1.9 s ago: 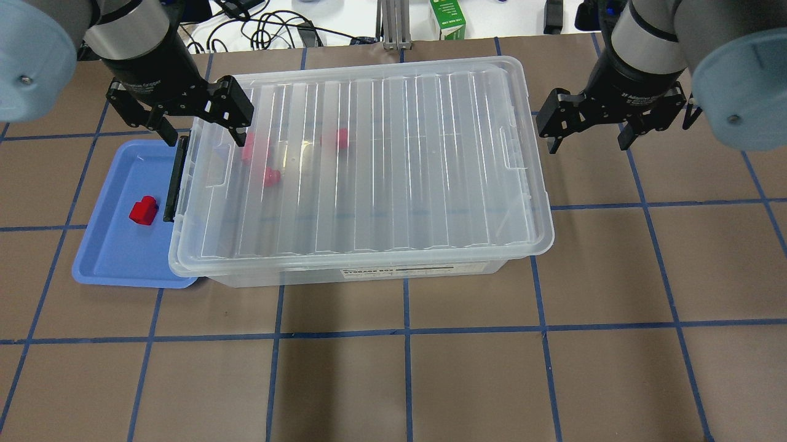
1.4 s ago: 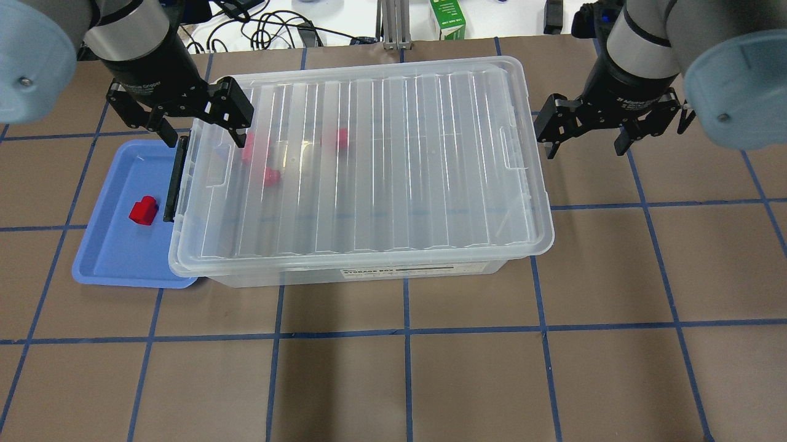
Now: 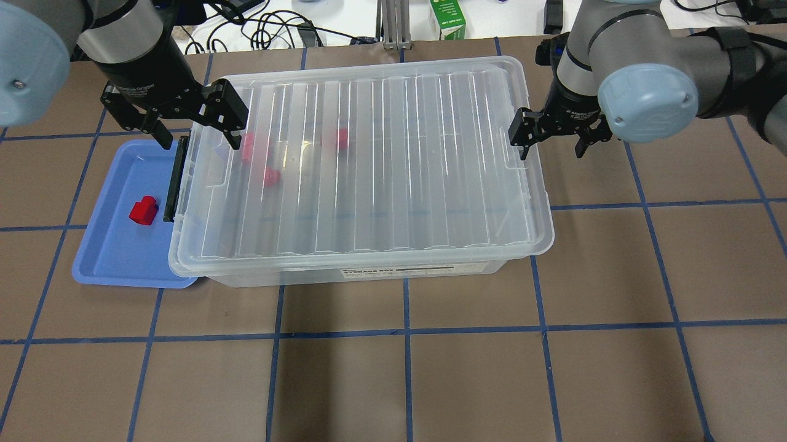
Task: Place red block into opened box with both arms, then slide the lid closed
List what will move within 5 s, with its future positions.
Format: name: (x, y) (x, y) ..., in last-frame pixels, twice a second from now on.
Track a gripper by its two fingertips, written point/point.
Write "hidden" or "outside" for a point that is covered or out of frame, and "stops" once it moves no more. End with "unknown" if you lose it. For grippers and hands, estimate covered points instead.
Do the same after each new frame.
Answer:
clear plastic lid: (363, 161) (373, 159) (388, 158) (407, 158) (425, 156) (444, 154) (462, 152) (479, 150) (486, 149) (493, 149) (498, 149)
red block: (144, 210) (144, 210) (144, 210) (144, 210) (144, 210) (142, 209) (139, 208) (137, 206) (109, 182) (100, 155) (144, 140)
robot's left gripper: (174, 144)/(237, 144) (121, 146)/(179, 147) (67, 175)/(115, 181) (65, 201)/(107, 209) (91, 203)/(129, 212) (115, 205)/(151, 213) (127, 212)/(158, 219) (135, 213)/(148, 216) (115, 198)/(129, 201) (85, 161)/(101, 165) (153, 145)/(171, 147)
robot's right gripper: (524, 155)/(576, 153) (528, 151)/(580, 150) (549, 149)/(601, 147) (565, 148)/(618, 144) (581, 146)/(634, 141) (601, 145)/(655, 139) (620, 142)/(673, 135) (632, 136)/(687, 128) (638, 129)/(693, 120) (648, 130)/(704, 119) (653, 129)/(709, 119)

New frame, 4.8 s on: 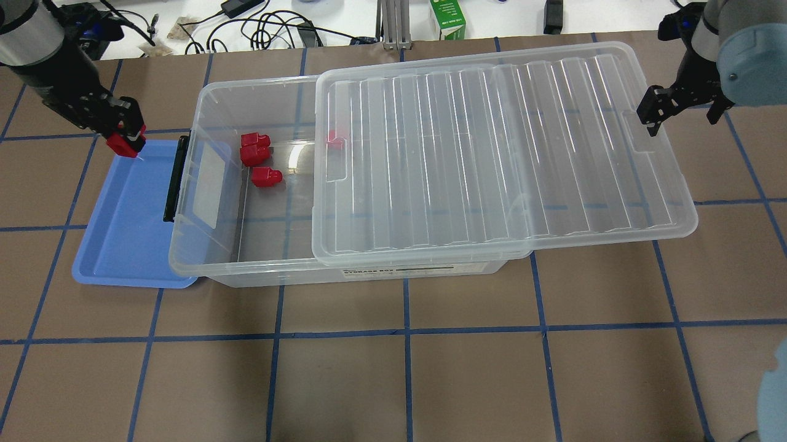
red block: (127, 140) (170, 148) (230, 188) (253, 206) (262, 225) (268, 235) stops
robot's left gripper: (115, 147)/(133, 150) (187, 156)/(206, 157) (222, 189)/(240, 190) (246, 209)/(263, 210) (258, 230)/(274, 230) (262, 238)/(278, 238) (245, 218)/(285, 219) (228, 190)/(275, 191) (192, 155)/(247, 156) (175, 145)/(234, 147) (173, 144)/(233, 146)
robot's right gripper: (653, 130)/(709, 119) (654, 124)/(712, 112) (653, 98)/(712, 88) (650, 101)/(709, 93) (650, 108)/(709, 100) (650, 109)/(709, 101) (652, 110)/(710, 101) (652, 110)/(711, 102) (666, 118)/(723, 111) (678, 126)/(734, 119) (675, 135)/(730, 129)

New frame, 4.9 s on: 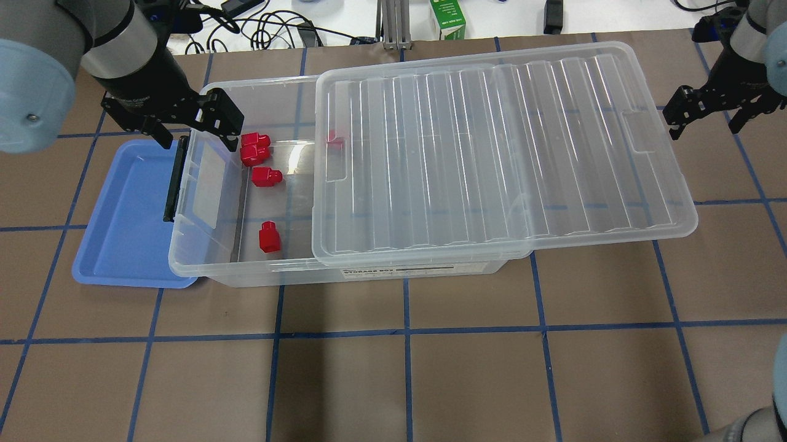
clear plastic lid: (498, 149) (494, 150) (481, 150) (451, 152) (426, 154) (400, 155) (381, 156) stops
robot's right gripper: (676, 134)/(731, 128) (666, 141)/(721, 135) (651, 146)/(704, 142) (622, 142)/(676, 138) (596, 143)/(650, 139) (565, 144)/(619, 143) (551, 145)/(605, 144) (554, 132)/(609, 131) (559, 118)/(619, 120) (552, 133)/(613, 136) (529, 148)/(591, 153)

